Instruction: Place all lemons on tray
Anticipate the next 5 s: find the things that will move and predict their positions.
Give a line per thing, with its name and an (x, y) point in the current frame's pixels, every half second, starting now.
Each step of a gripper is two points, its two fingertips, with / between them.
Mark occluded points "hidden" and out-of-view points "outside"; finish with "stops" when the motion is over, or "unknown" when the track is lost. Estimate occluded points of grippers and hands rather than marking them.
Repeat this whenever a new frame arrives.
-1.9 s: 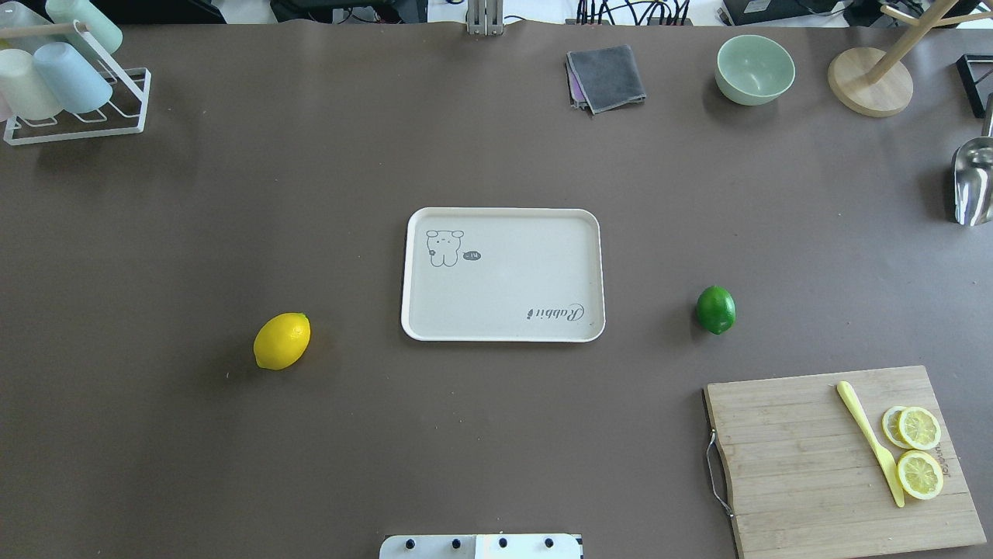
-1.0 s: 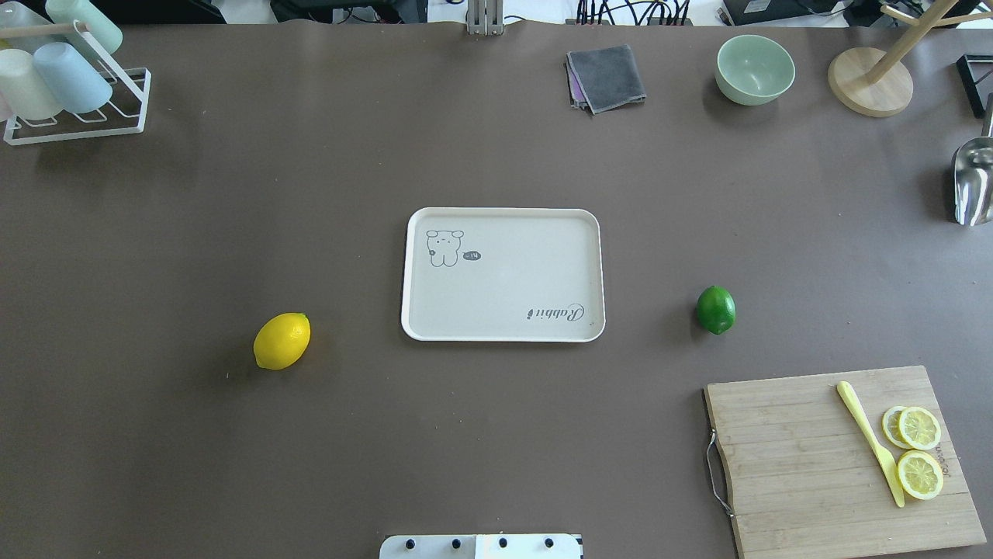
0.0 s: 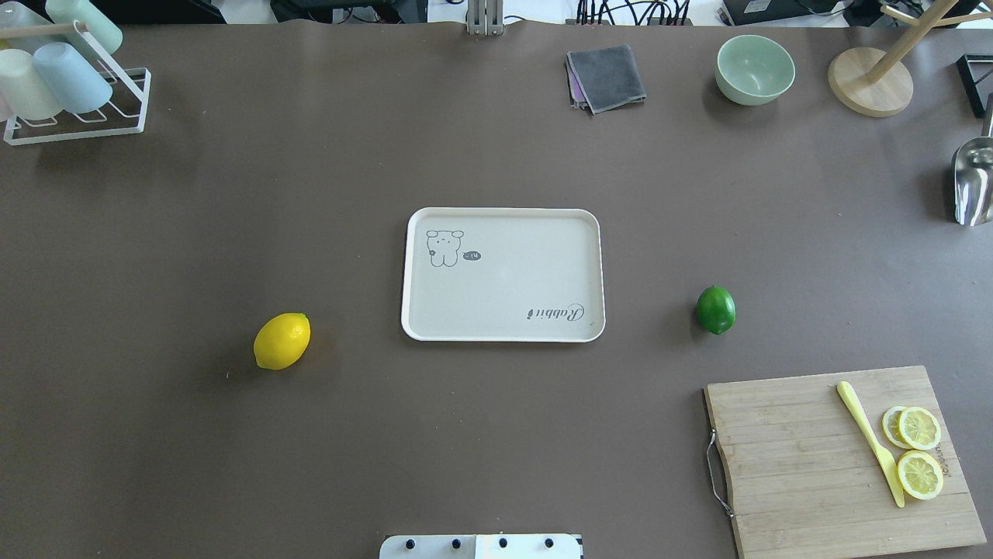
green lime: (715, 309) (715, 309) (715, 309) (715, 309) (715, 309) (715, 309) (715, 309) (713, 310) (713, 304) (710, 284) (692, 268)
robot's left gripper: outside outside outside outside outside outside/(27, 164) (21, 178)/(74, 164) (83, 186)/(133, 176) (130, 189)/(176, 179) (210, 213)/(255, 204) (243, 248)/(292, 256)
robot's right gripper: outside outside (988, 195)/outside (833, 204)/(885, 193) (733, 224)/(785, 221) (690, 278)/(743, 276) (686, 307)/(740, 305) (684, 312)/(735, 309) (691, 309)/(724, 307) (688, 282)/(722, 283) (664, 262)/(699, 263)

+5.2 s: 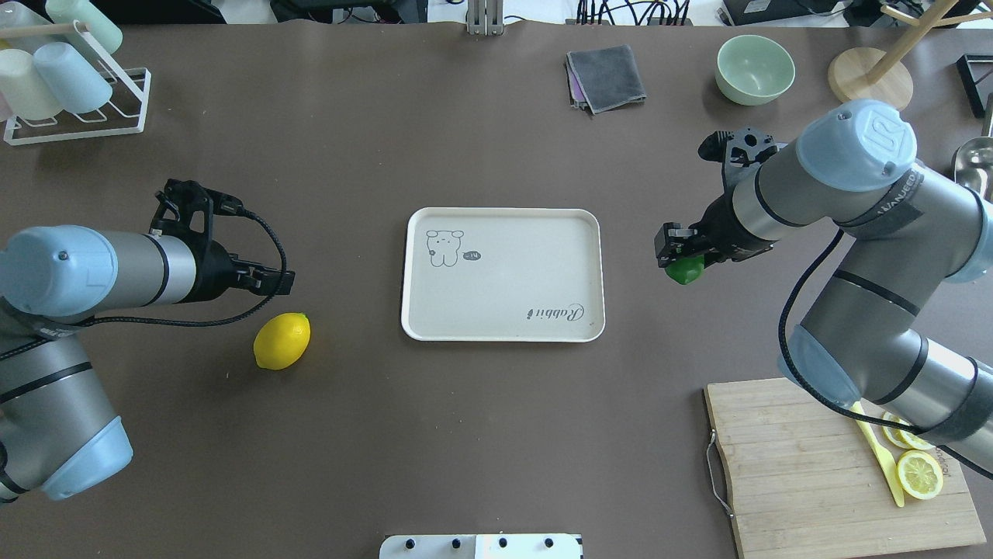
yellow lemon: (282, 340) (282, 340) (280, 343) (278, 346) (278, 345) (279, 344) (280, 344) (286, 345) (314, 336) (365, 312) (416, 288)
green lime: (684, 261) (690, 262) (686, 267) (681, 272) (656, 275) (630, 277) (608, 279) (601, 276) (592, 271) (582, 265) (571, 259)
robot's left gripper: (243, 262)/(294, 278) (278, 301)/(327, 325) (297, 311)/(343, 341) (288, 295)/(333, 327) (270, 296)/(315, 326) (266, 303)/(311, 330) (265, 312)/(311, 336) (278, 326)/(312, 343) (312, 311)/(347, 328) (372, 275)/(412, 287) (410, 263)/(451, 272)
robot's right gripper: (661, 261)/(696, 262) (664, 261)/(702, 263) (667, 264)/(705, 266) (657, 270)/(695, 272) (641, 278)/(678, 279) (611, 281)/(649, 282) (584, 279)/(620, 279) (580, 278)/(616, 278) (571, 273)/(606, 273) (551, 260)/(585, 260) (539, 252)/(585, 253)

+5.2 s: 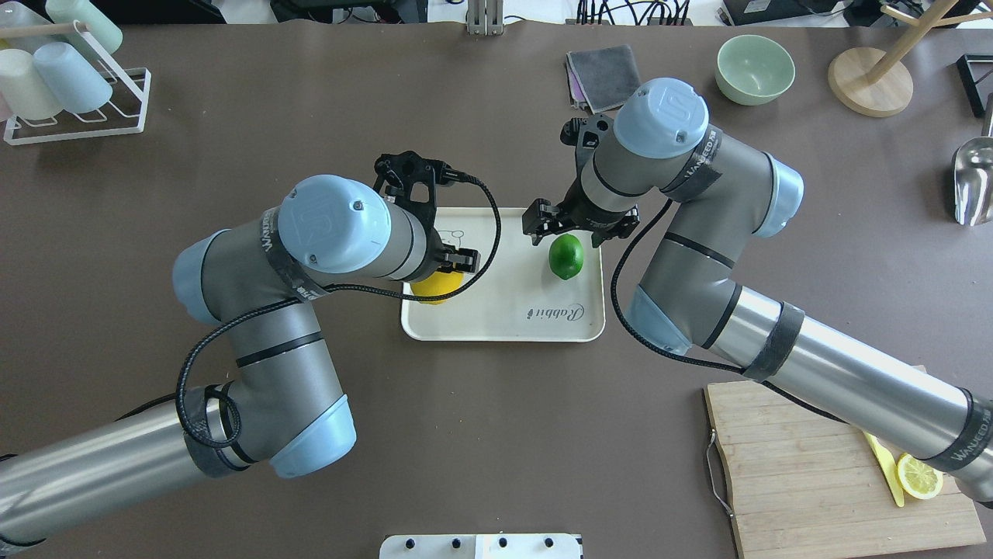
robot's left gripper: (421, 258)/(463, 264) (428, 248)/(468, 253) (426, 251)/(466, 255) (418, 234)/(474, 240) (323, 155)/(381, 159) (96, 97)/(156, 111) outside outside outside stops
robot's right gripper: (536, 241)/(591, 243) (568, 230)/(626, 233) (623, 230)/(682, 231) (702, 237)/(760, 232) (803, 235)/(866, 232) (920, 228)/(979, 216) outside outside outside outside outside

